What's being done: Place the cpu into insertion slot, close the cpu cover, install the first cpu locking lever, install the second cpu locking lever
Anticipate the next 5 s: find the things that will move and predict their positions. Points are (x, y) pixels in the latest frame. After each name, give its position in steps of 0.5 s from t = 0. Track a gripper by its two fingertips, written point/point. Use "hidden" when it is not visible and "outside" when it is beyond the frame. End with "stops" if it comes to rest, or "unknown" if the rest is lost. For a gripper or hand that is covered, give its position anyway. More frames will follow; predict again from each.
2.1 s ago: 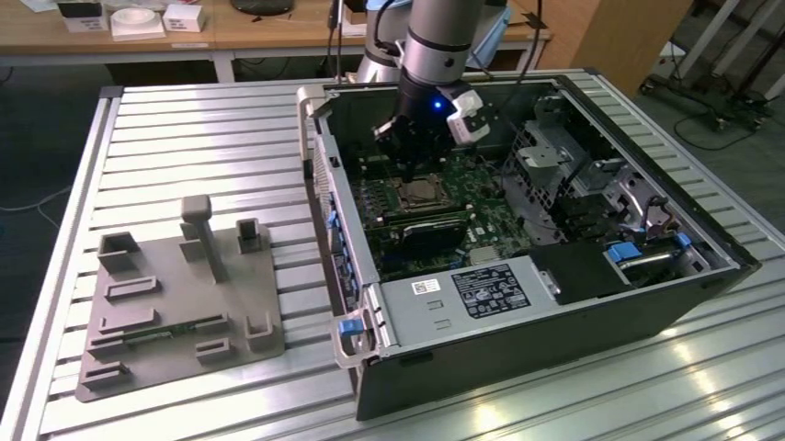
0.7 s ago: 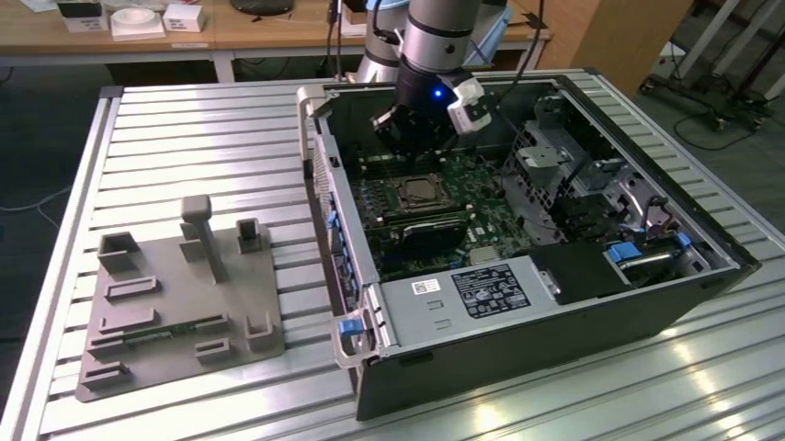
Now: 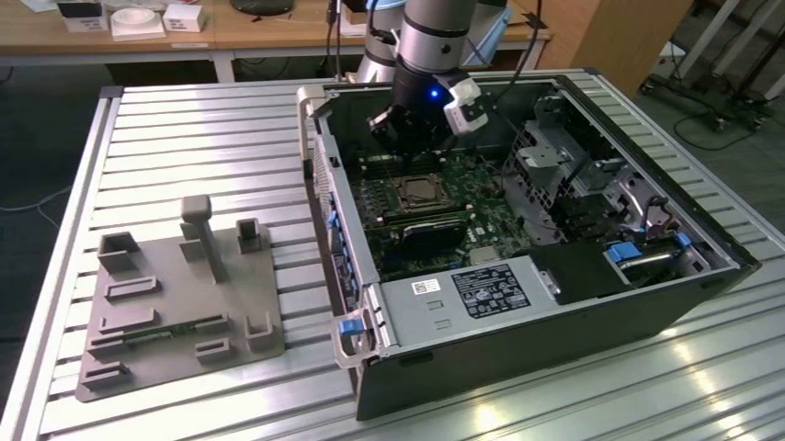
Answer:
gripper: (404, 174)/(404, 174) (404, 174)/(403, 174) (402, 174)/(401, 174) (403, 171)/(403, 171) (397, 171)/(397, 171) (386, 172)/(386, 172) (383, 170)/(383, 170) (381, 166)/(381, 166) (377, 165)/(377, 165) stops

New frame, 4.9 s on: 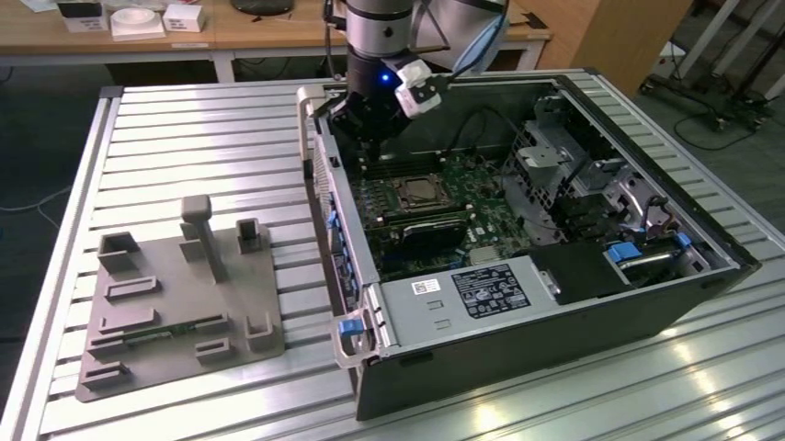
metal cpu locking lever: (379, 170) (380, 169) (381, 167) (384, 165) (388, 164) (392, 163) (405, 165) (412, 167) stops
gripper: (375, 160)/(375, 160) (374, 159)/(374, 159) (375, 157)/(374, 157) (378, 156)/(378, 156) (383, 156)/(383, 156) (389, 156)/(389, 156) (393, 156)/(393, 156) (398, 156)/(398, 156) stops

